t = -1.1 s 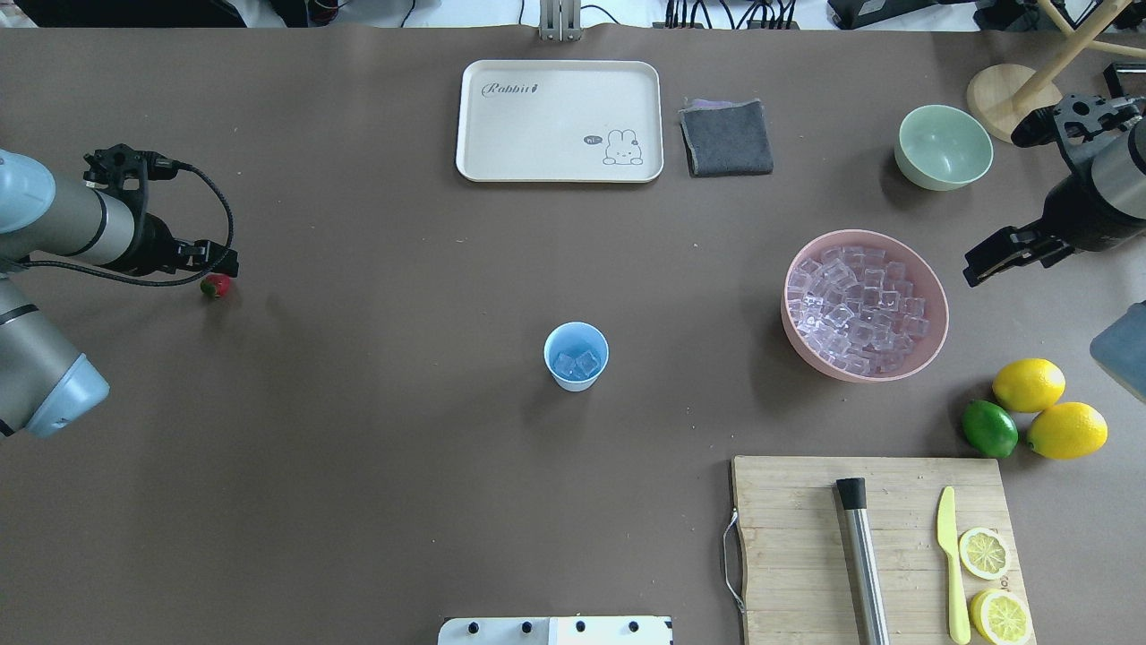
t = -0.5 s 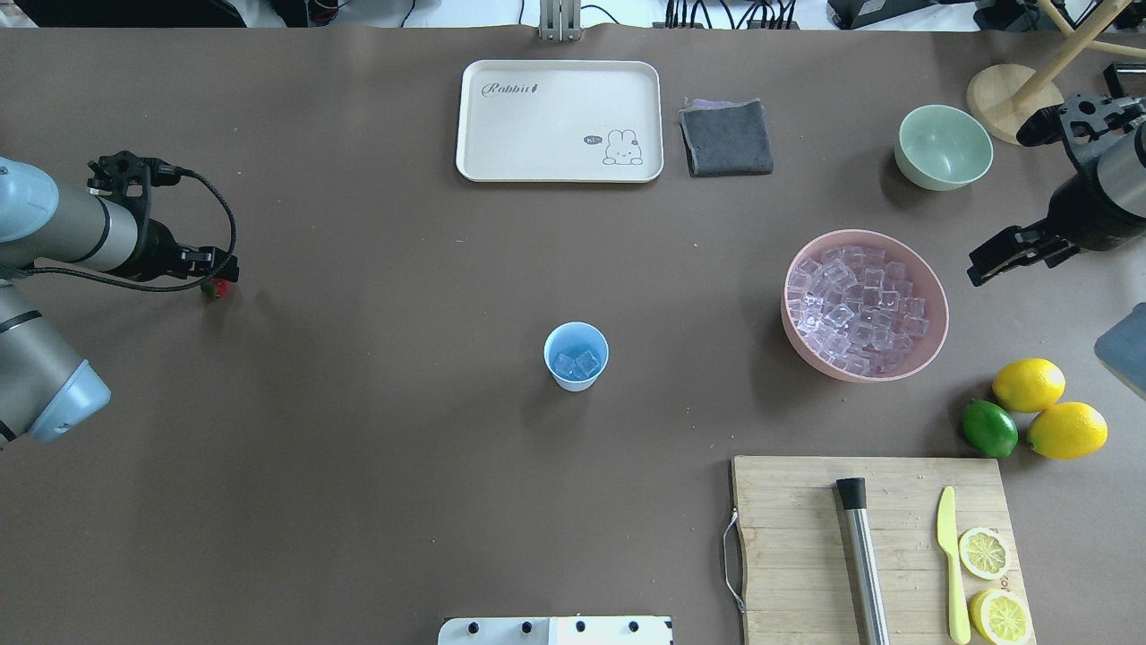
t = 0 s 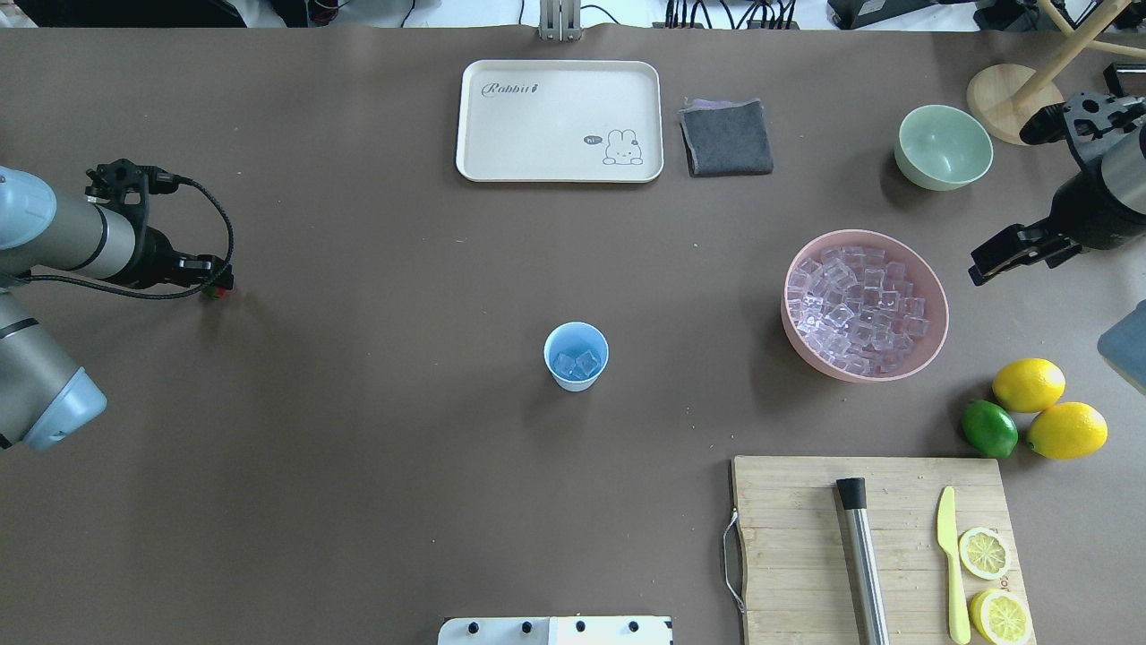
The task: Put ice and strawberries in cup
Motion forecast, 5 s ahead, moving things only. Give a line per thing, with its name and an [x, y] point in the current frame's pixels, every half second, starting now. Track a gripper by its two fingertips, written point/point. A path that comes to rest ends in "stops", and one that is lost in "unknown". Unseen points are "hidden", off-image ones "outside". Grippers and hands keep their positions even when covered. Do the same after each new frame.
red strawberry: [215, 285] [215, 285] hidden hidden hidden hidden hidden [569, 369] stops
robot's left gripper: [192, 285]/[233, 287] [211, 292]/[232, 293] [229, 292]/[251, 291] [334, 316]/[357, 310] [492, 367]/[517, 360] [554, 387]/[579, 381] [564, 381]/[590, 375] [572, 361]/[603, 355] [534, 338]/[605, 324] [405, 278]/[480, 276] [199, 231]/[274, 243]
robot's right gripper: [975, 278]/[1044, 262] [976, 276]/[1045, 261] [986, 268]/[1056, 254] [1005, 274]/[1075, 260] [1039, 277]/[1110, 264] [1054, 277]/[1126, 264] [1055, 278]/[1127, 266] [1058, 281]/[1129, 268] [1061, 282]/[1133, 269] [1118, 284]/outside outside

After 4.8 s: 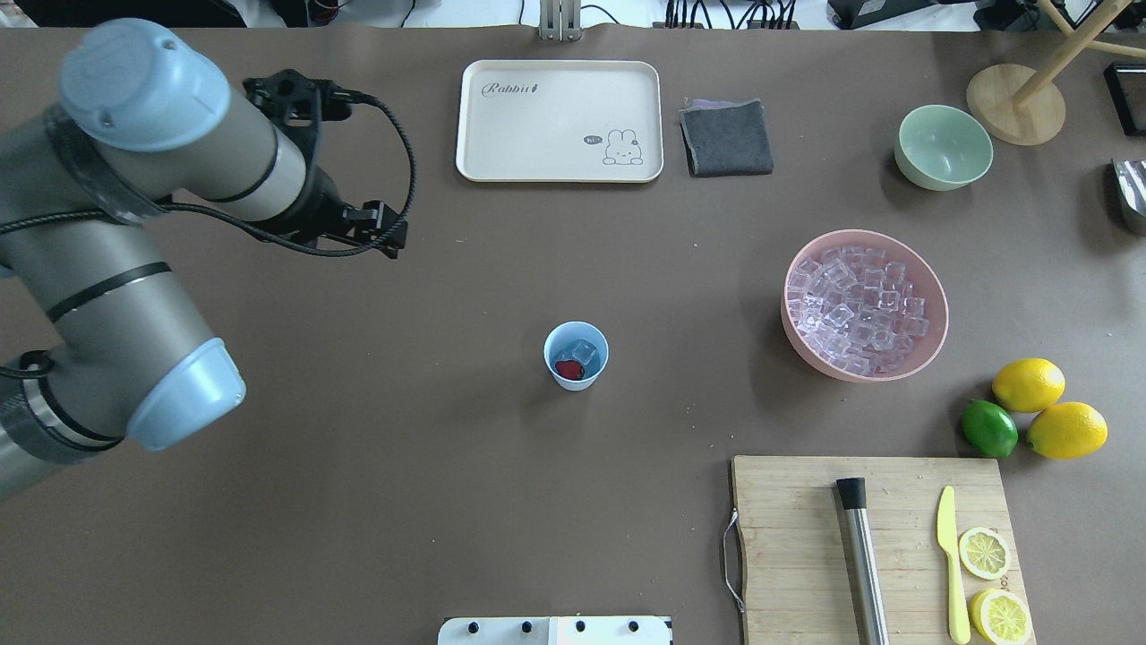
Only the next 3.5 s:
robot's left gripper: [311, 248]/[386, 254] [71, 227]/[146, 244] outside outside outside stops

